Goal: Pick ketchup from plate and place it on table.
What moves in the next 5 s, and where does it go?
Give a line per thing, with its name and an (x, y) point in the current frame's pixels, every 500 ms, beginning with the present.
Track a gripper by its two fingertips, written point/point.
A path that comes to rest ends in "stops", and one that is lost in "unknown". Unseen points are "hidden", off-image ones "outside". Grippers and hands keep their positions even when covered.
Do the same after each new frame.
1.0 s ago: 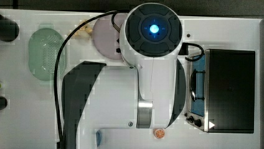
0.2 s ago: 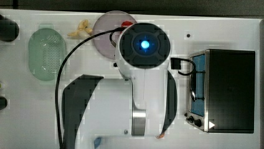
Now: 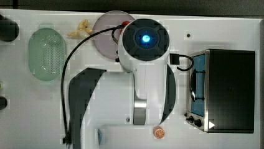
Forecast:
red ketchup bottle: (125, 34) (125, 34) hidden hidden hidden hidden hidden hidden hidden (142, 63) (142, 75)
gripper: (145, 79)/(126, 61) (141, 73)/(126, 58) (139, 59)/(122, 49) (138, 51)/(120, 47) (139, 44)/(122, 42) (137, 41)/(120, 40) (132, 38)/(120, 37) (131, 41)/(119, 40) (143, 45)/(127, 43) (152, 63)/(136, 60) (147, 86)/(135, 82)

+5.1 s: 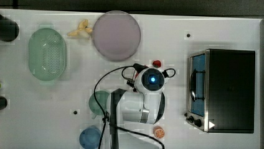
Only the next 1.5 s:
gripper: (147, 89)/(135, 85) (145, 92)/(133, 88) (148, 82)/(131, 76) (150, 77)/(132, 63)

